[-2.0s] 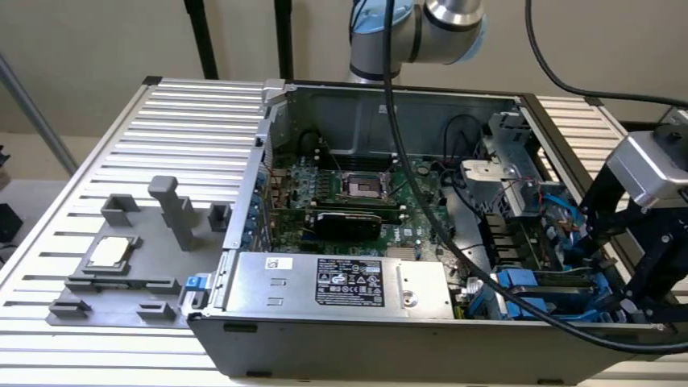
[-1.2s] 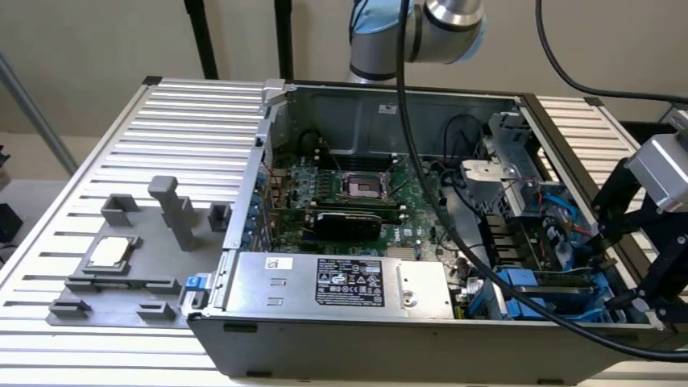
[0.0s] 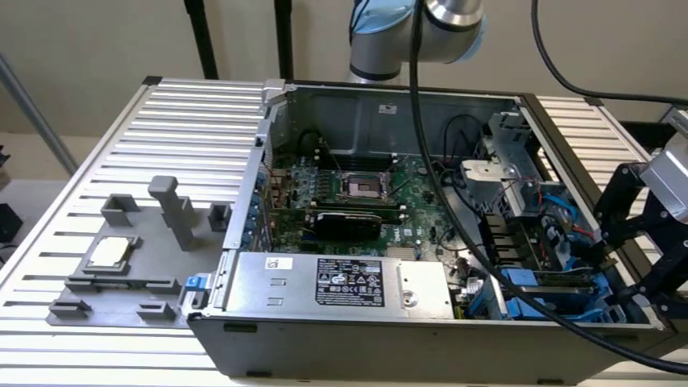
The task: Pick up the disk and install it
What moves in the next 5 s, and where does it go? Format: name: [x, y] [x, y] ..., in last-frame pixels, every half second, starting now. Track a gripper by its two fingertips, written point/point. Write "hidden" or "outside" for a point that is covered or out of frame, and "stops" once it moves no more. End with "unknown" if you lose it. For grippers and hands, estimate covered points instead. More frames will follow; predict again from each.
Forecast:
gripper: [594, 259]/[620, 297] [593, 259]/[619, 298] [591, 258]/[617, 296] [591, 255]/[618, 293] [592, 255]/[618, 290] [594, 256]/[615, 285] [595, 259]/[611, 279] [597, 262]/[606, 274] [598, 264]/[604, 271] [593, 264]/[599, 271] [579, 263]/[585, 271]

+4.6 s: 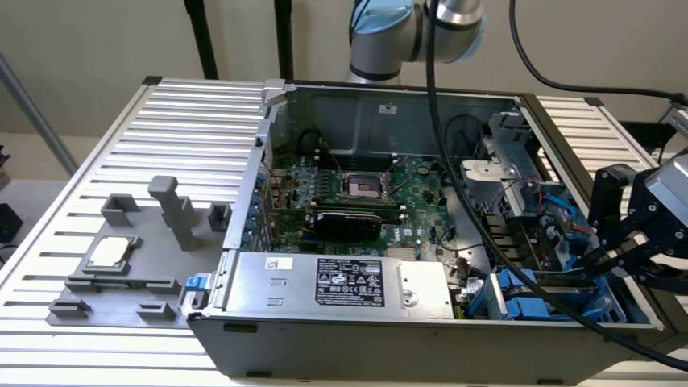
gripper: [592, 264]/[598, 271] [575, 263]/[581, 271] [563, 263]/[569, 270] [562, 263]/[569, 271] [568, 256]/[580, 271] [581, 254]/[593, 269] [587, 254]/[606, 276] [593, 257]/[612, 280] [590, 259]/[608, 281] [589, 260]/[605, 281] [590, 264]/[601, 277]

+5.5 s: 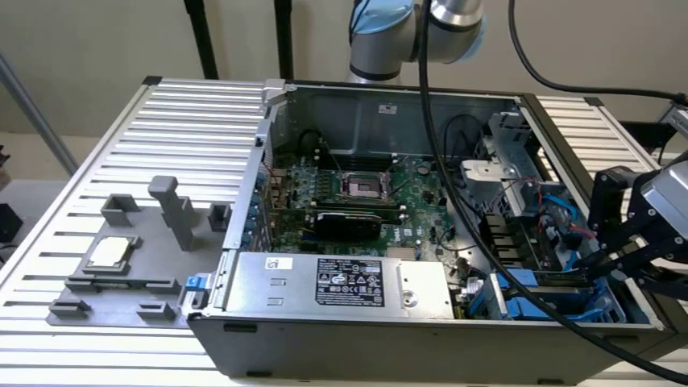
gripper: [592, 266]/[597, 272] [576, 266]/[580, 272] [568, 266]/[572, 272] [569, 267]/[573, 273] [569, 268]/[573, 274] [570, 270]/[573, 276] [569, 272]/[572, 278] [569, 272]/[572, 278] [567, 271]/[570, 277] [565, 270]/[568, 276] [562, 266]/[565, 272]

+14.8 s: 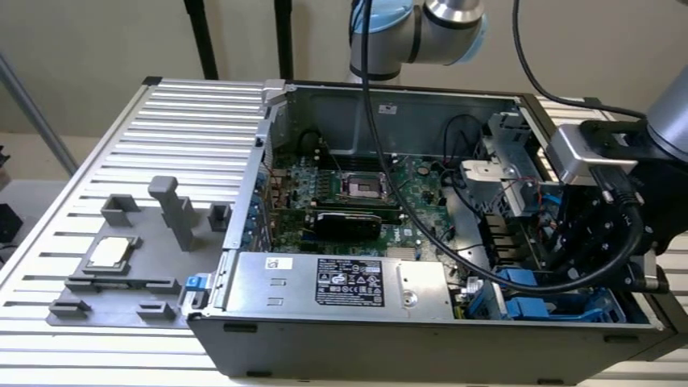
gripper: [561, 272]/[564, 279] [563, 266]/[568, 278] [571, 257]/[577, 269] [572, 251]/[578, 264] [557, 251]/[562, 263] [552, 251]/[557, 263] [552, 251]/[557, 263] [552, 251]/[557, 263] [552, 251]/[557, 263] [551, 248]/[556, 260] [553, 231]/[559, 243]

